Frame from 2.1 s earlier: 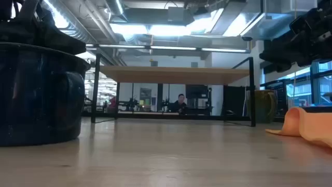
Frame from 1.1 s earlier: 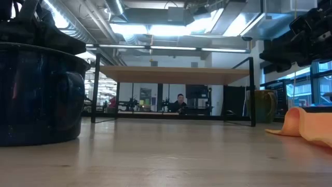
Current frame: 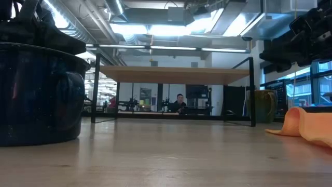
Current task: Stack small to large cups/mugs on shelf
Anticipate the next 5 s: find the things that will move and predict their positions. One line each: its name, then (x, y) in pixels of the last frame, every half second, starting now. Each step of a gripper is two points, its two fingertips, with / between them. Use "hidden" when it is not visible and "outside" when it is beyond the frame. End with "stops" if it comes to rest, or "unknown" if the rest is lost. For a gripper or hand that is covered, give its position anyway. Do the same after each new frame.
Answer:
robot's left gripper: (86, 50)/(85, 47) (86, 50)/(85, 47) (87, 36)/(88, 31) (84, 0)/outside (37, 27)/(34, 24) (40, 55)/(29, 53) (21, 69)/(4, 65) (17, 82)/(0, 80) (19, 82)/(6, 79) (12, 82)/(8, 81) (4, 80)/(4, 80)

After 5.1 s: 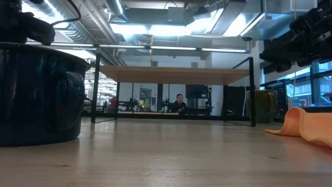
teal mug: hidden (49, 32) (124, 15) (136, 43) (134, 51) stops
robot's left gripper: (0, 80)/(0, 80) (48, 22)/(48, 22) (116, 9)/(116, 9) (129, 38)/(129, 38) (126, 46)/(126, 46) (126, 47)/(128, 46) (129, 42)/(132, 40) (138, 5)/(141, 1) outside (31, 41)/(29, 37) outside/(10, 47)

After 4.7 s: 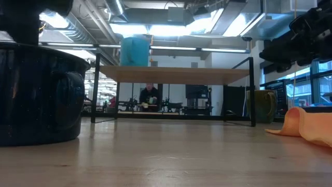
large dark blue enamel mug: (35, 94) (35, 94) (35, 94) (40, 95) (91, 42) (142, 7) (164, 25) (169, 43) (171, 46) (172, 49) (172, 49)
robot's left gripper: (31, 55)/(34, 49) outside/(9, 44) outside/(9, 70) (16, 82)/(20, 81) (60, 28)/(61, 27) outside (155, 33)/(155, 32) (164, 37)/(164, 37) (167, 39)/(167, 39) (166, 42)/(166, 42) (167, 42)/(167, 42)
robot's right gripper: (262, 53)/(259, 55) (262, 52)/(259, 55) (262, 50)/(259, 53) (262, 50)/(259, 53) (262, 51)/(259, 53) (262, 51)/(259, 53) (262, 50)/(259, 53) (262, 49)/(259, 53) (262, 48)/(259, 52) (262, 27)/(259, 33) outside

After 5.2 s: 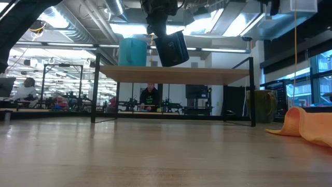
large dark blue enamel mug: (172, 49) (172, 49) (171, 49) (171, 49) (171, 52) (172, 55) (171, 55) (169, 56) (172, 53) stops
robot's left gripper: (166, 42)/(166, 42) (166, 42)/(166, 42) (166, 42)/(166, 42) (166, 42)/(166, 42) (165, 44)/(165, 44) (167, 50)/(167, 50) (166, 51)/(166, 51) (167, 51)/(168, 50) (168, 51)/(169, 49) (167, 51)/(168, 50) (163, 50)/(164, 49)
robot's right gripper: outside (220, 29)/(222, 33) (200, 20)/(201, 24) (199, 25)/(200, 28) (197, 45)/(197, 45) (184, 53)/(184, 53) (180, 56)/(180, 56) (181, 59)/(182, 59) (182, 59)/(182, 60) (187, 66)/(187, 66) (196, 59)/(196, 59)

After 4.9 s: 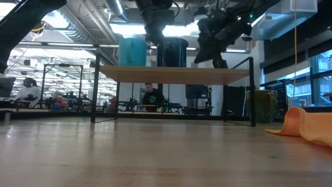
robot's left gripper: (164, 50)/(164, 49) (164, 50)/(165, 49) (164, 50)/(165, 49) (165, 50)/(166, 49) (167, 45)/(168, 44) (166, 48)/(167, 47) (163, 54)/(164, 52) (170, 55)/(171, 54) (177, 33)/(177, 32) (172, 13)/(172, 9) (170, 17)/(170, 14)
robot's right gripper: (195, 62)/(195, 62) (190, 45)/(190, 46) (185, 45)/(185, 46) (186, 48)/(186, 49) (207, 43)/(209, 45) (237, 34)/(241, 36) (241, 32)/(245, 34) (242, 32)/(246, 35) (223, 28)/(226, 32) (246, 53)/(250, 54) (251, 58)/(253, 60)

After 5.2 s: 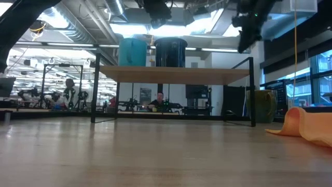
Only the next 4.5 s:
robot's left gripper: (170, 17)/(170, 14) (170, 17)/(170, 14) (175, 12)/(174, 9) (175, 7)/(174, 4) (175, 4)/(174, 0) (174, 5)/(173, 1) (172, 14)/(172, 11) (173, 16)/(173, 13) stops
robot's right gripper: (239, 52)/(240, 53) (234, 11)/(236, 18) outside outside outside outside (232, 29)/(235, 31) (252, 58)/(258, 60) (270, 76)/(279, 76) (275, 85)/(286, 85)

